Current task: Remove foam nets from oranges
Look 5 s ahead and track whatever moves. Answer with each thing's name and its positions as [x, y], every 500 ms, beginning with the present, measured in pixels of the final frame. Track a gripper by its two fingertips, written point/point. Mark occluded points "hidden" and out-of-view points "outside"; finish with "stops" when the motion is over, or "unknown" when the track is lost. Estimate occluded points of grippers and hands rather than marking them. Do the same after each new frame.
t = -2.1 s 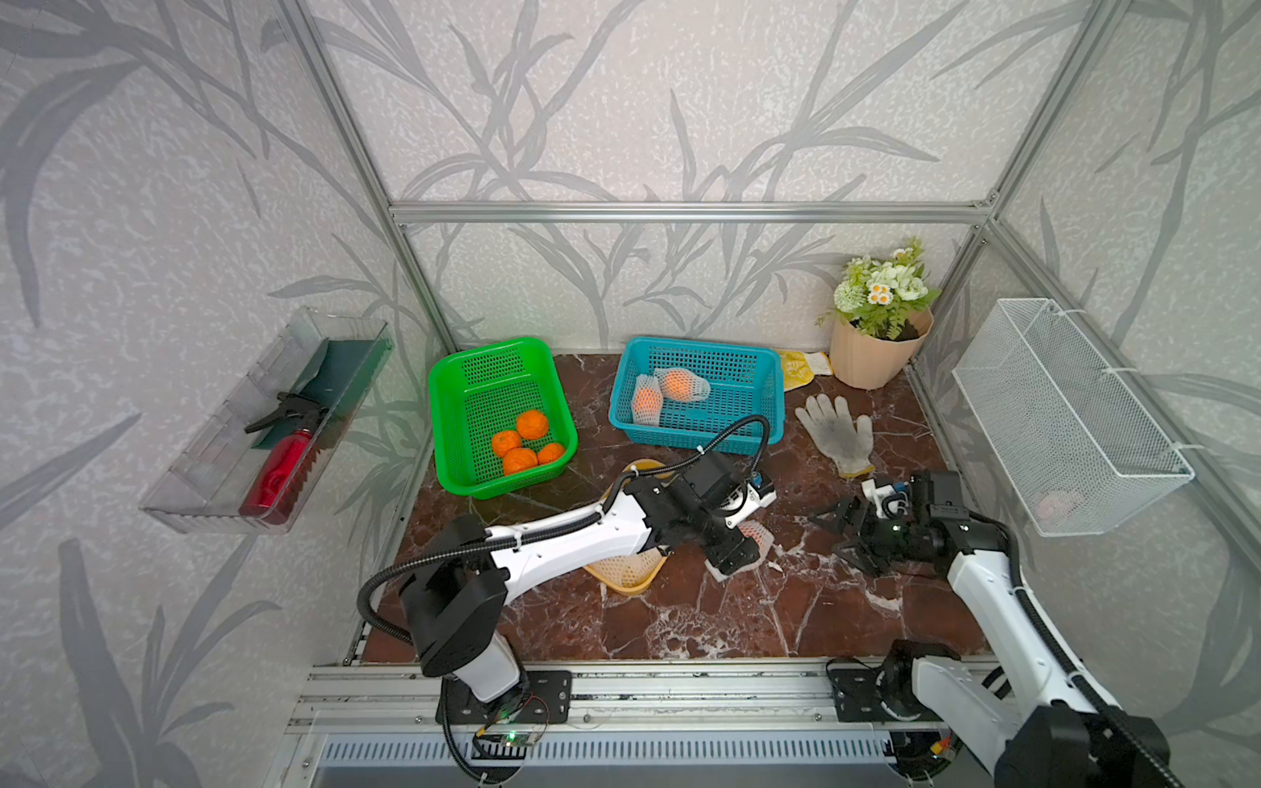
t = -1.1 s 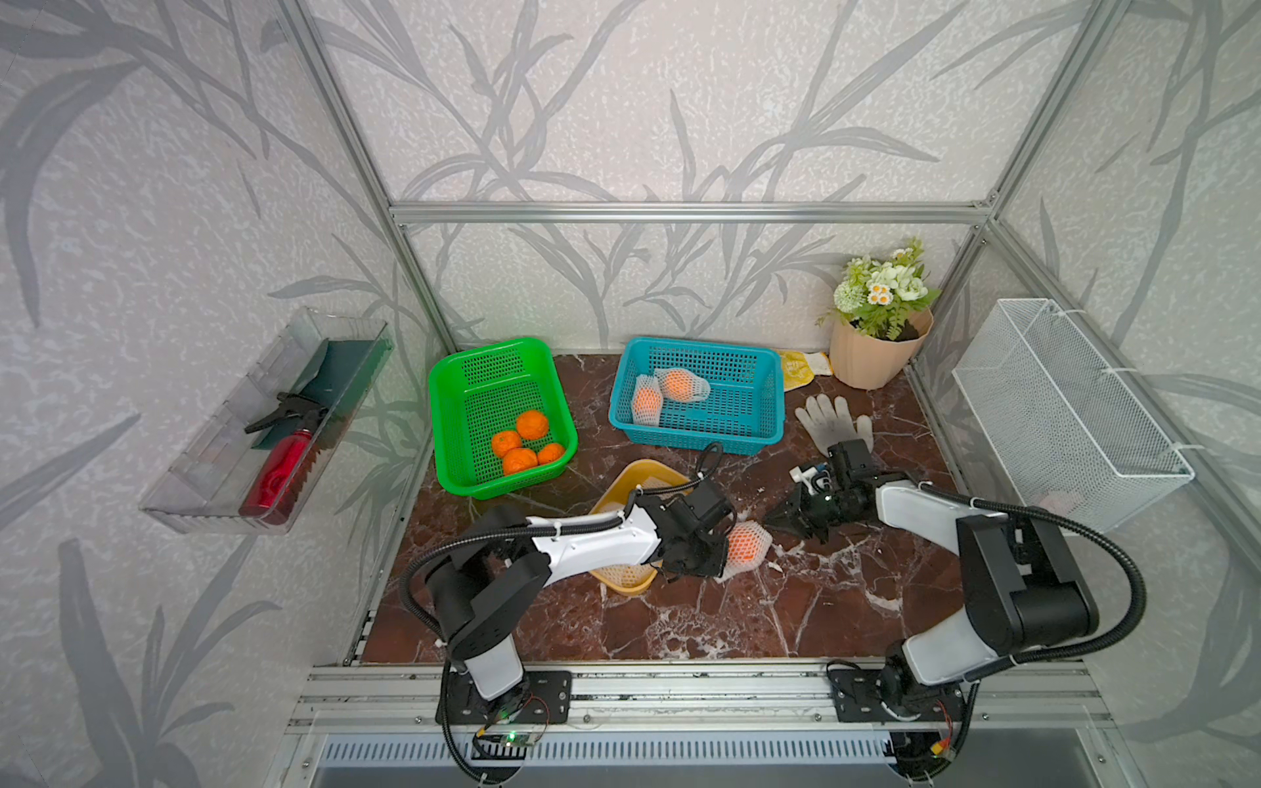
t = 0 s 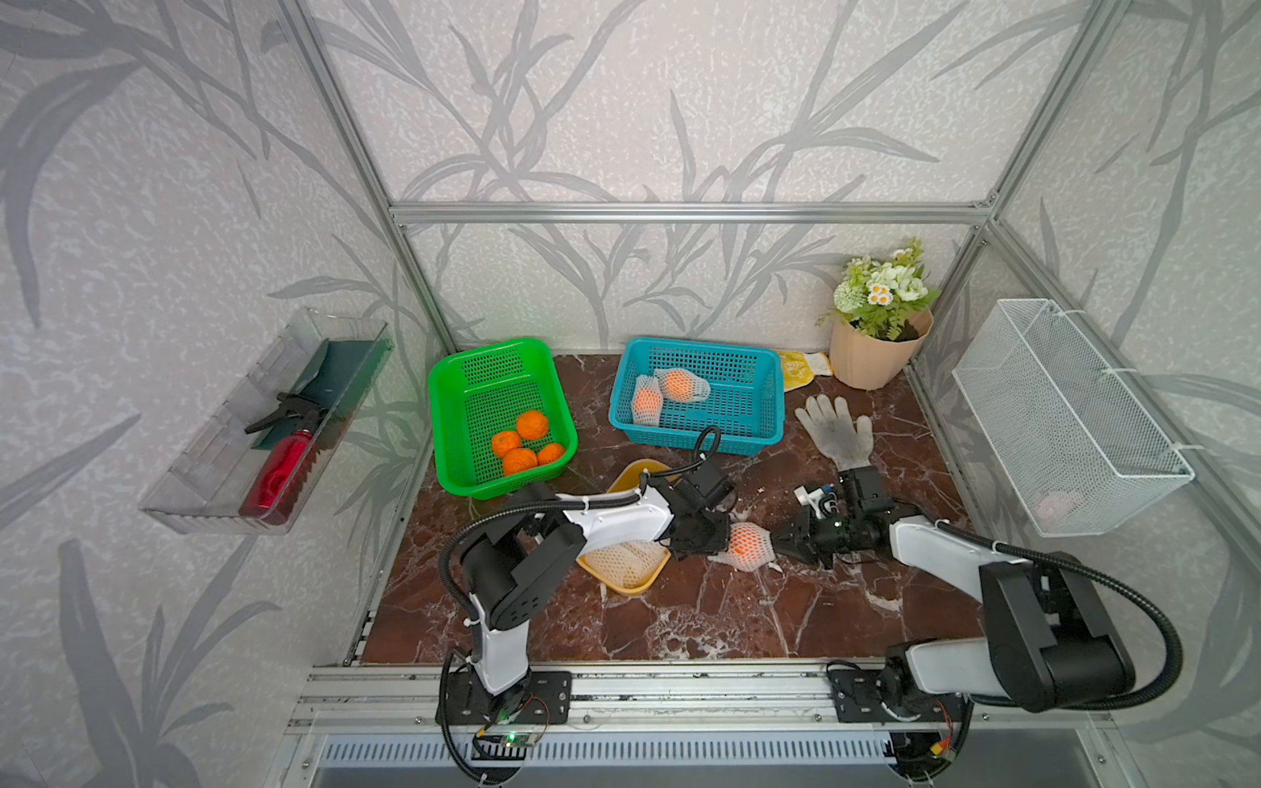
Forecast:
orange: [747, 546] [749, 549] [749, 552] [753, 554] [758, 554] [774, 558] [794, 562] [811, 562] [821, 559] [830, 556] [832, 556]
white foam net: [743, 548] [745, 549] [745, 552] [746, 552] [749, 553] [753, 557] [753, 559] [747, 566] [733, 581] [718, 596] [656, 626]
robot's left gripper: [716, 546]/[721, 547] [721, 550]/[723, 551] [722, 551]/[725, 551] [724, 551]/[726, 551] [723, 552]/[725, 552] [723, 552]/[725, 552] [723, 552]/[725, 552] [724, 550]/[726, 551] [733, 524]/[758, 529] [722, 537]/[771, 537] [708, 572]/[757, 571]
robot's right gripper: [764, 541]/[768, 546] [764, 542]/[771, 552] [756, 542]/[768, 562] [744, 547]/[757, 569] [749, 547]/[761, 564] [769, 558]/[784, 573] [785, 567]/[804, 581] [809, 546]/[837, 561] [810, 533]/[852, 555] [811, 515]/[854, 533] [806, 517]/[847, 534]

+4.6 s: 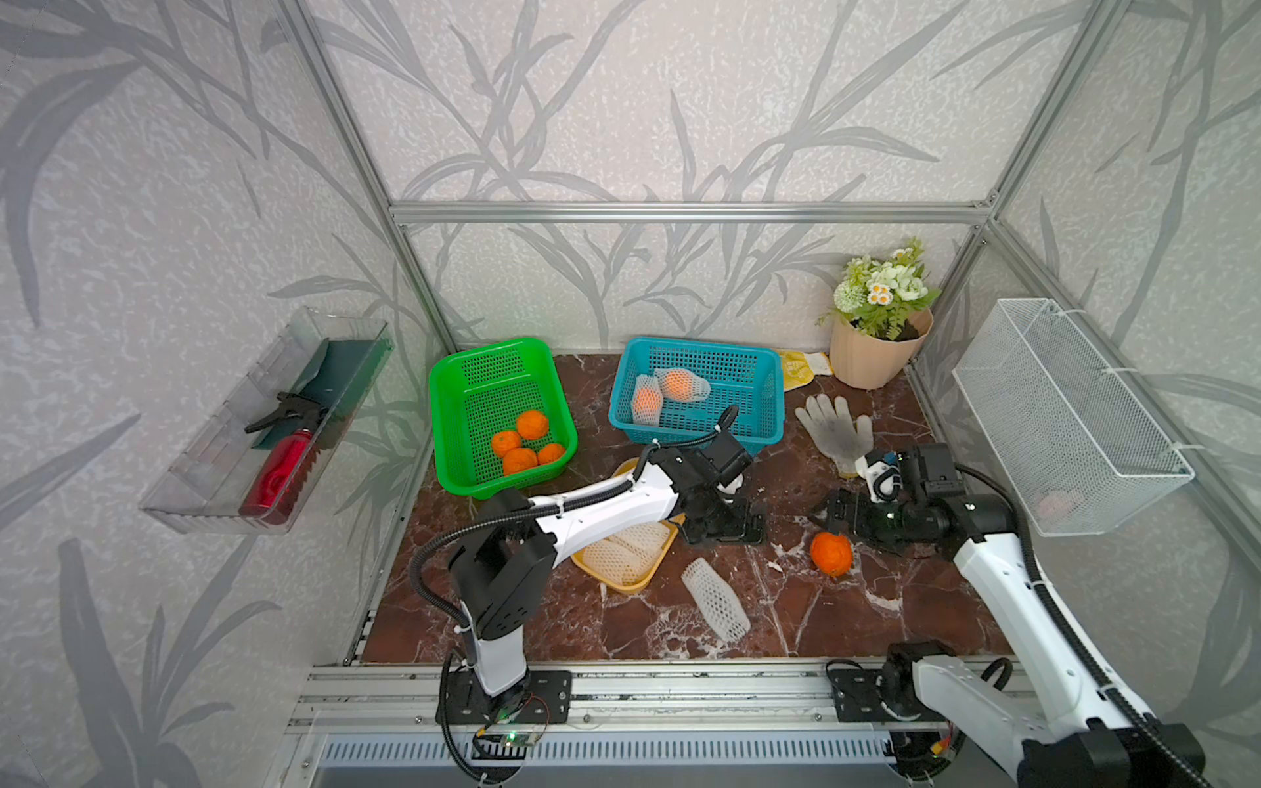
white foam net: [715, 599] [641, 632] [592, 649] [582, 641] [584, 627] [588, 576] [603, 540] [625, 529] stops
robot's left gripper: [718, 546]/[768, 544] [704, 574]/[753, 574] [590, 616]/[645, 616] [550, 646]/[581, 640] [578, 611]/[582, 611] [573, 568]/[575, 567] [645, 470]/[646, 469] [648, 489]/[649, 488] [634, 505]/[646, 495] [643, 461]/[672, 451] [658, 423]/[695, 439]
robot's right gripper: [809, 515]/[852, 533] [804, 517]/[844, 535] [789, 526]/[825, 541] [785, 524]/[819, 538] [787, 524]/[819, 538] [786, 526]/[819, 541] [787, 528]/[820, 543] [791, 535]/[825, 549] [798, 534]/[841, 553] [806, 542]/[854, 561] [803, 547]/[842, 562]

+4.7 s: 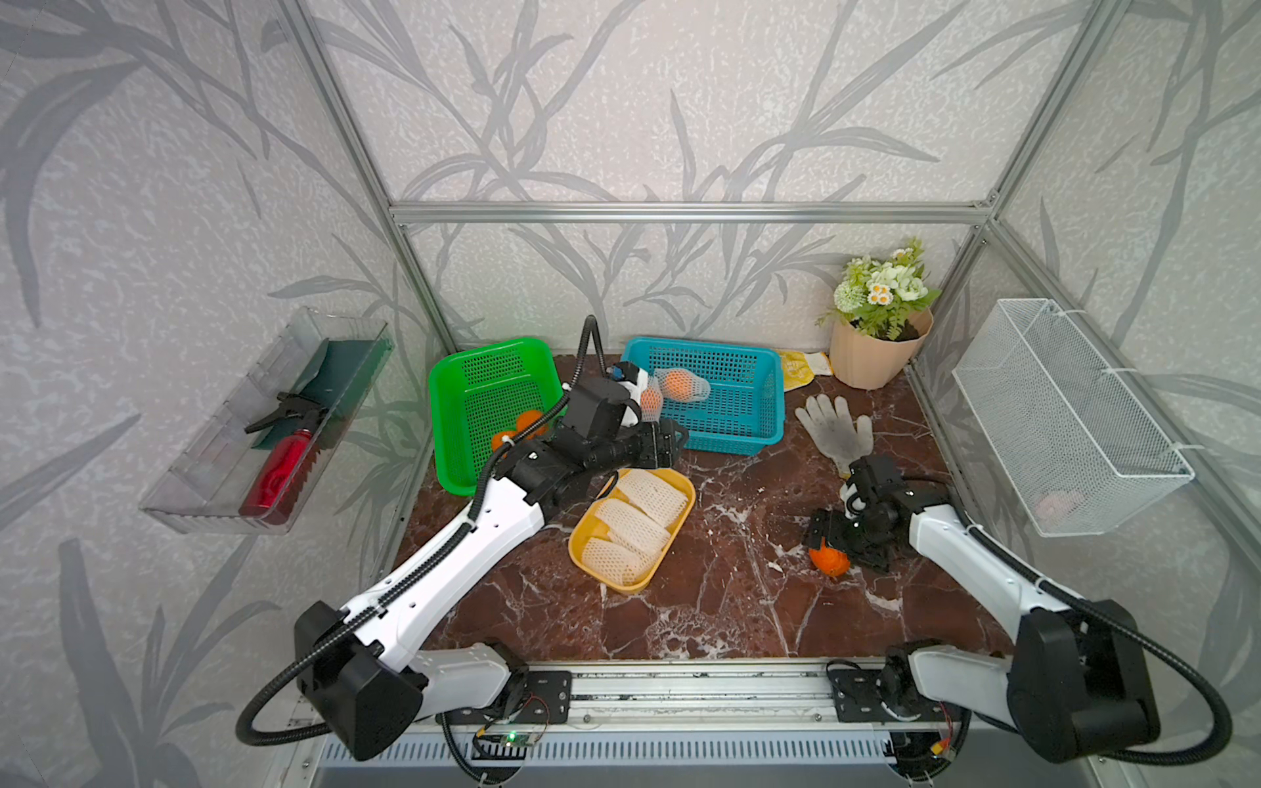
orange: [832, 556] [823, 547] [790, 520] [774, 516] [764, 512] [760, 508] [700, 466] [600, 423] [524, 426] [526, 426] [528, 412]
robot's left gripper: [647, 433]/[686, 434] [670, 438]/[704, 470] [740, 489]/[759, 532] [754, 491]/[772, 535] [759, 499]/[776, 536] [760, 504]/[772, 531] [696, 464]/[717, 480] [566, 421]/[596, 418] [517, 434]/[547, 427] [522, 445]/[553, 440] [509, 416]/[553, 408]
robot's right gripper: [803, 542]/[849, 560] [801, 540]/[835, 554] [772, 512]/[794, 527] [757, 510]/[772, 527] [749, 505]/[762, 523] [745, 504]/[760, 526] [765, 494]/[793, 514] [768, 502]/[798, 522] [771, 512]/[802, 533] [774, 514]/[805, 536] [761, 497]/[795, 520]

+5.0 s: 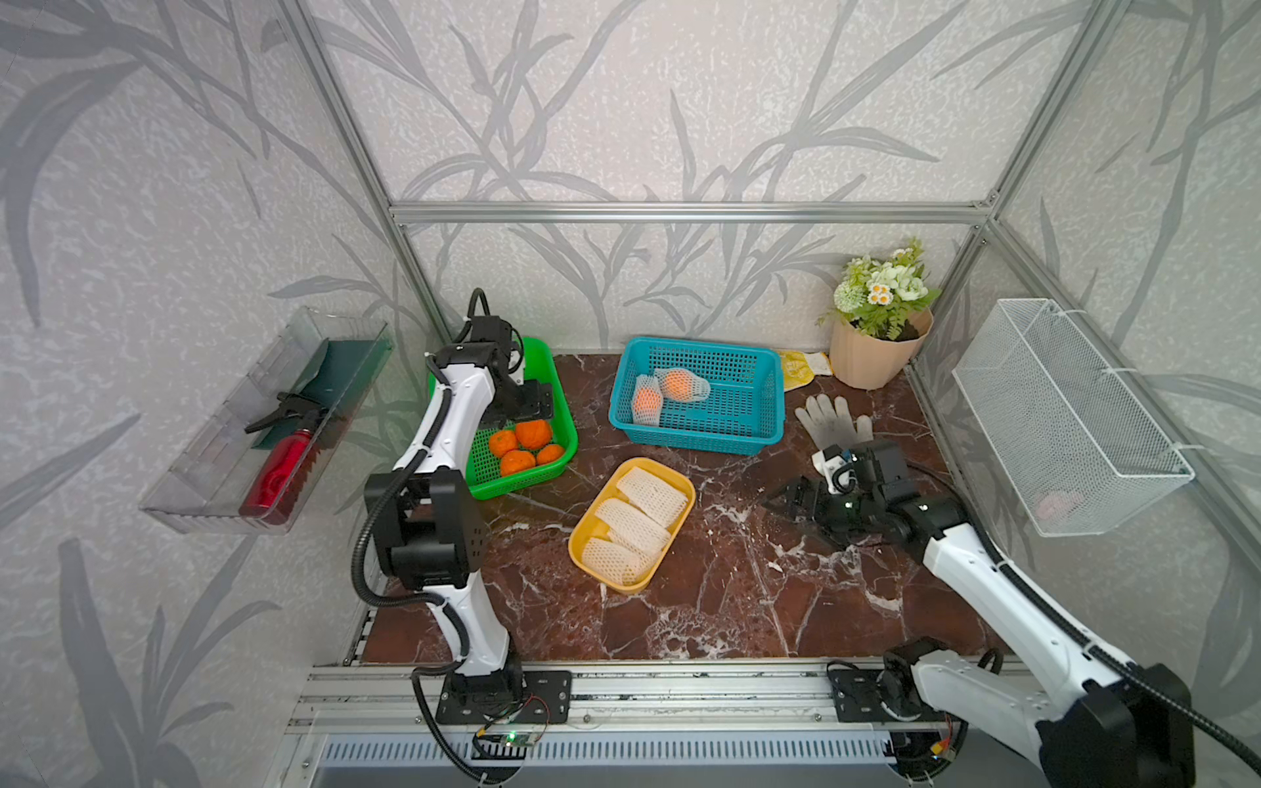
orange in white foam net: [680, 384] [680, 384] [680, 384] [680, 384] [680, 384] [680, 384] [678, 384] [678, 390] [694, 400] [726, 418] [733, 422]
robot's left gripper: [509, 420]/[553, 413] [550, 405]/[593, 397] [591, 438]/[635, 442] [600, 451]/[643, 455] [587, 469]/[631, 474] [583, 477]/[628, 482] [580, 482]/[625, 487] [577, 485]/[623, 489] [582, 474]/[627, 478] stops
robot's right gripper: [763, 501]/[797, 525] [737, 439]/[770, 461] [707, 400]/[740, 418] [682, 382]/[714, 395] [674, 380]/[707, 388] [666, 382]/[698, 389] [663, 372]/[687, 382] [668, 378]/[686, 388] [681, 361]/[698, 372] [692, 361]/[724, 374] [708, 400]/[748, 404]

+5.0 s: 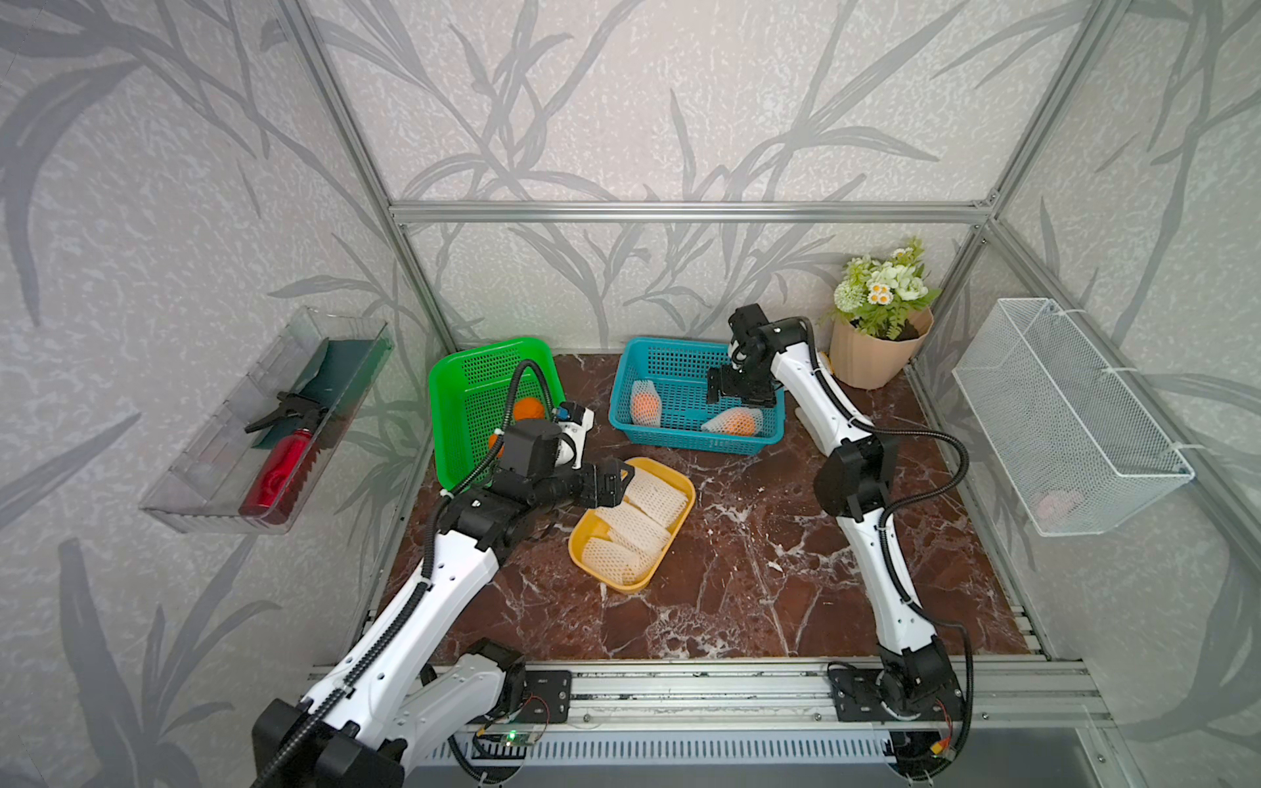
orange in white foam net: [733, 422] [733, 422] [733, 422] [737, 420] [735, 420] [736, 417] [740, 407] [750, 412] [787, 481] [790, 529] [775, 557]
robot's left gripper: [590, 468]/[634, 472] [590, 467]/[633, 472] [583, 472]/[628, 477] [580, 475]/[625, 481] [584, 471]/[629, 477] [584, 471]/[629, 479] [584, 472]/[629, 480] [588, 454]/[633, 463] [640, 438]/[680, 455] [696, 482]/[732, 507] [718, 528]/[755, 549]
robot's right gripper: [708, 400]/[748, 404] [717, 416]/[760, 426] [714, 412]/[753, 431] [719, 411]/[748, 428] [716, 381]/[751, 394] [718, 413]/[756, 427] [718, 422]/[746, 435] [732, 375]/[757, 382] [789, 462]/[816, 466] [764, 541]/[790, 550] [751, 548]/[790, 569]

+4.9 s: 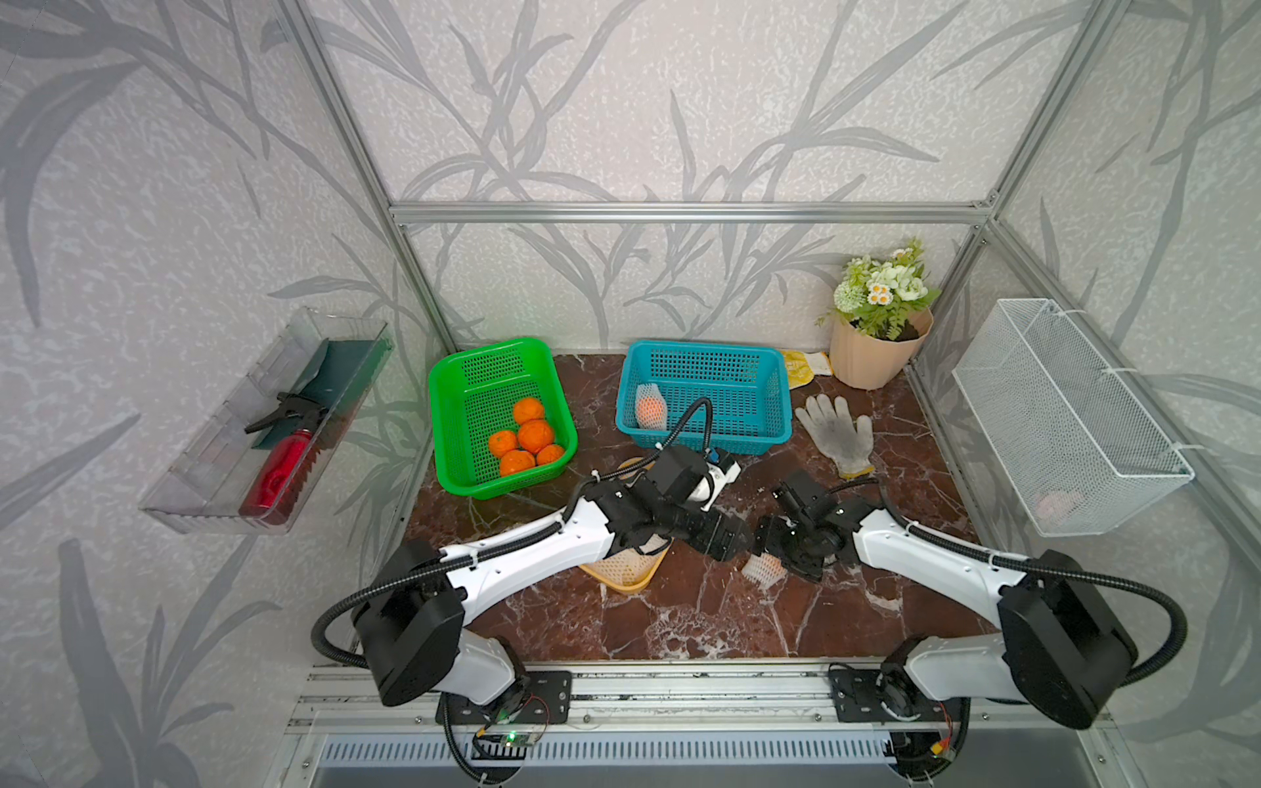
robot's left gripper: [715, 520]/[752, 541] [754, 539]/[782, 547] [760, 564]/[767, 565] [746, 575]/[750, 576] [746, 574]/[750, 575] [743, 571]/[747, 572] [735, 561]/[738, 562] stops
robot's right gripper: [750, 547]/[789, 567] [807, 516]/[833, 541] [797, 512]/[805, 521] [792, 507]/[796, 511] [786, 510]/[790, 515] [778, 516]/[782, 521] [776, 550]/[783, 557] [770, 540]/[786, 558] [776, 537]/[794, 553] [771, 529]/[788, 542] [761, 528]/[783, 544]

